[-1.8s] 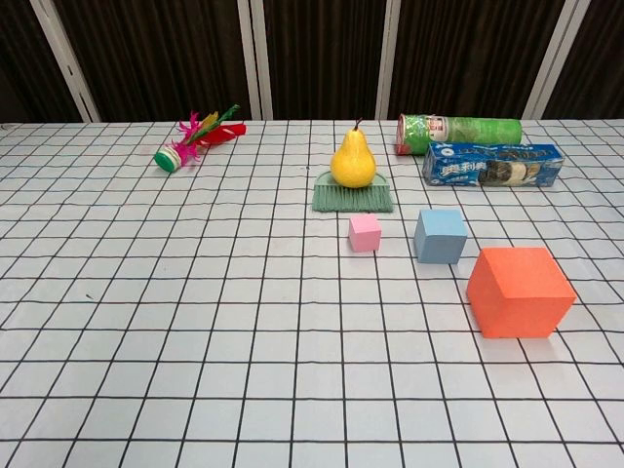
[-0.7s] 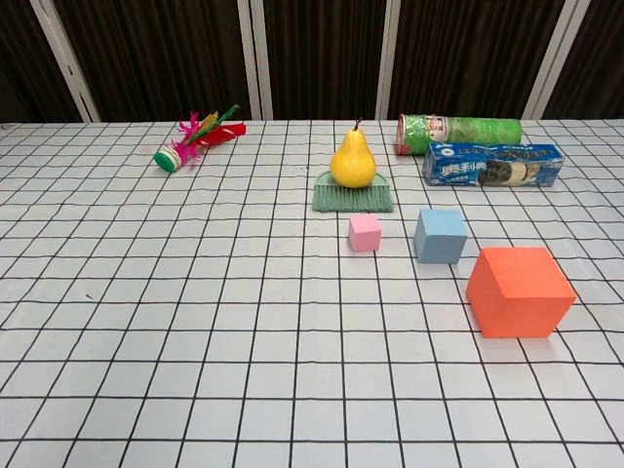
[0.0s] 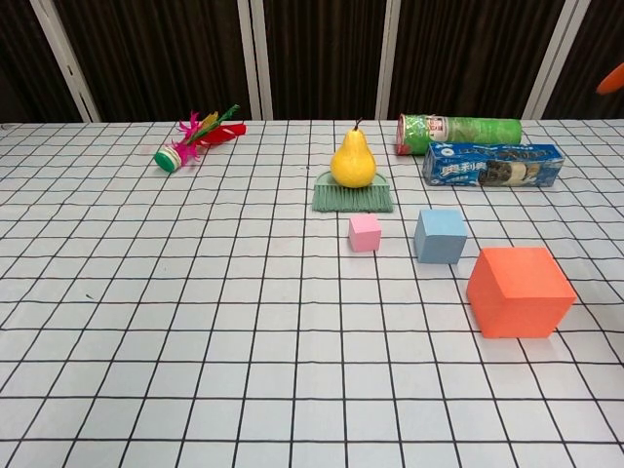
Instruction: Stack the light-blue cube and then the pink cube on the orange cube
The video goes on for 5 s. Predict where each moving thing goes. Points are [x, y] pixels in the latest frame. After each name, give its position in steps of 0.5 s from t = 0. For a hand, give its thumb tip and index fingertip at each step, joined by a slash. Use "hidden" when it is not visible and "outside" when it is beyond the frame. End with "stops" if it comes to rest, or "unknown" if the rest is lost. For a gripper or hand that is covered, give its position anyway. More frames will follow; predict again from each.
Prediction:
light-blue cube: [441, 236] [441, 236] [441, 236] [441, 236] [441, 236] [441, 236] [441, 236] [441, 238] [440, 234] [438, 200] [510, 166]
robot hand with orange fingertips: [622, 146]/[599, 92] [493, 200]/[475, 149] [465, 210]/[452, 154] [442, 224]/[431, 158] [431, 231]/[419, 168] [434, 238]/[424, 182] [434, 239]/[427, 199] [436, 241]/[430, 208] [436, 238]/[432, 207] [435, 203]/[432, 170] [508, 169]/[501, 134]

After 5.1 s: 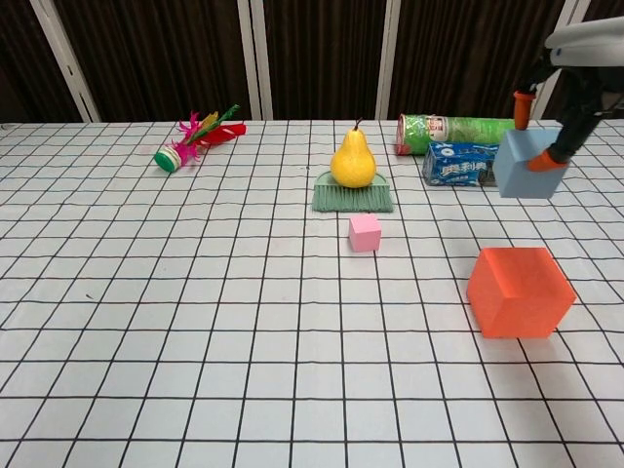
light-blue cube: [530, 163] [574, 179] [563, 207] [551, 231] [541, 241] [537, 246] [540, 250] stops
robot hand with orange fingertips: [528, 166]/[521, 130] [579, 179]/[566, 141] [571, 211]/[551, 169] [560, 236]/[537, 194] [548, 246]/[526, 205] [544, 250]/[523, 210] [546, 254]/[525, 215] [545, 257]/[525, 218] [553, 262]/[522, 212] [562, 264]/[503, 177] [525, 209]/[476, 127]

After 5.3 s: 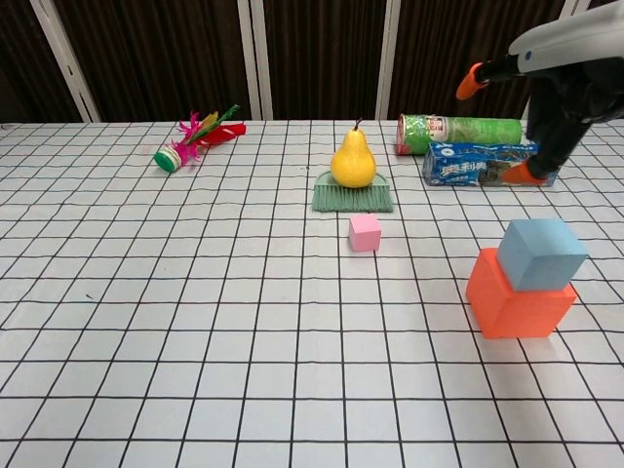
pink cube: [365, 232] [365, 232] [365, 232] [365, 232] [365, 232] [365, 232] [365, 233] [366, 235] [363, 235] [364, 214] [391, 186]
robot hand with orange fingertips: [502, 176]/[459, 97] [409, 192]/[387, 112] [375, 219]/[357, 151] [372, 236]/[359, 182] [364, 248]/[352, 198] [363, 247]/[352, 199] [366, 244]/[357, 204] [365, 248]/[359, 214] [358, 246]/[357, 216] [358, 223]/[359, 194] [386, 196]/[385, 164]

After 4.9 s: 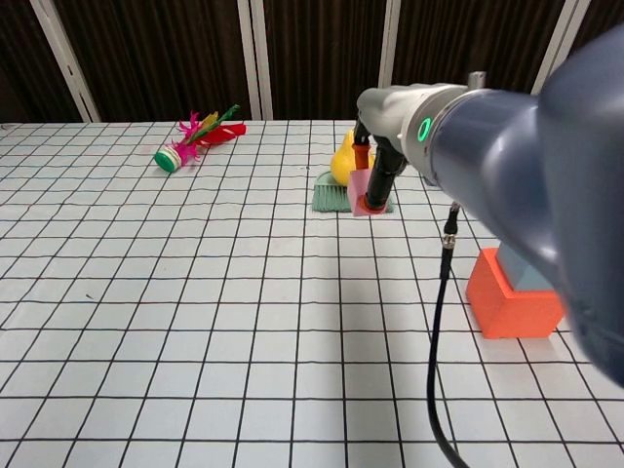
pink cube: [367, 192] [490, 163] [589, 195] [581, 209] [564, 216] [558, 222] [550, 214] [556, 213] [548, 220] stops
robot hand with orange fingertips: [361, 202]/[362, 171] [485, 173]/[479, 139] [589, 206]/[576, 171] [583, 218]/[567, 184] [564, 226]/[549, 192] [556, 232]/[542, 199] [548, 223]/[536, 190] [553, 221]/[542, 188] [547, 229]/[535, 196] [545, 231]/[526, 189] [557, 235]/[513, 157]

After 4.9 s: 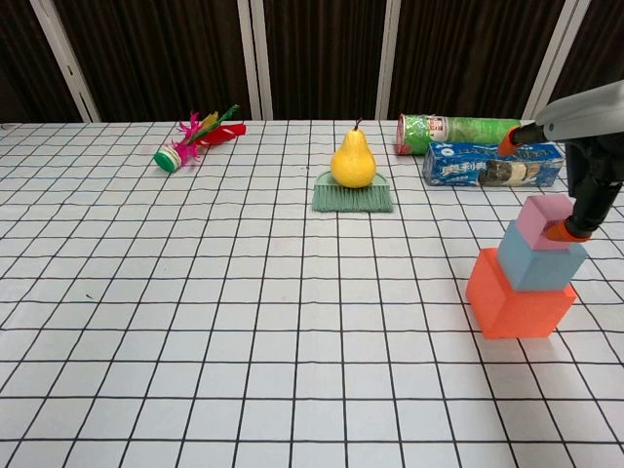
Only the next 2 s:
robot hand with orange fingertips: [546, 233]/[501, 155] [602, 242]/[559, 163] outside outside outside

